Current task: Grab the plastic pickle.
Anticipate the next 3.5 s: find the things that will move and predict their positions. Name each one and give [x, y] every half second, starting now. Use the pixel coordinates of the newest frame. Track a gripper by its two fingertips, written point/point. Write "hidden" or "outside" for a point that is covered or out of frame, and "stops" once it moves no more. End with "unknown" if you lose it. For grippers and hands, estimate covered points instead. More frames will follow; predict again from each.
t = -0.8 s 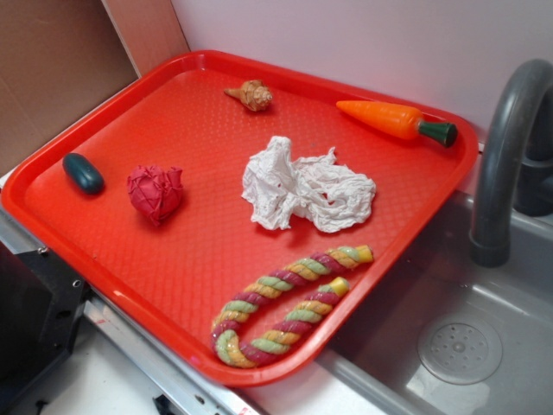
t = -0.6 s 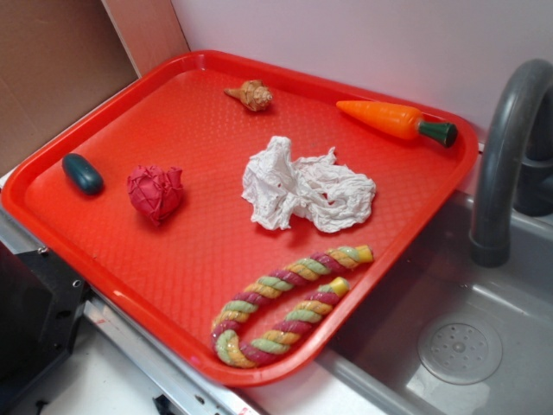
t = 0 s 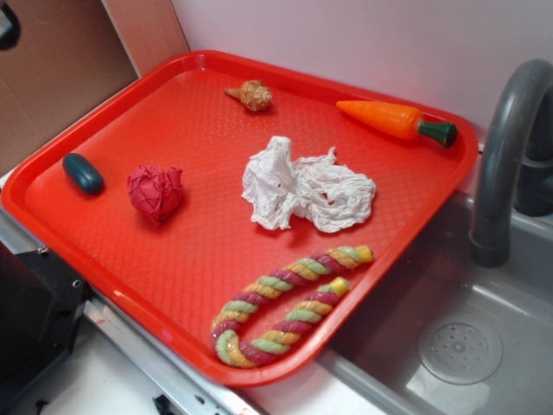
dark green plastic pickle: [83, 173] [83, 173] [85, 171] [87, 170] [88, 169] [97, 167] [100, 145] [94, 93]
robot's right gripper: outside/[9, 33] outside/[60, 84] [28, 136]/[87, 124] [63, 168]/[113, 153] [70, 166]/[117, 149] [94, 159]/[142, 149] [106, 154]/[138, 156] [113, 83]/[141, 94]

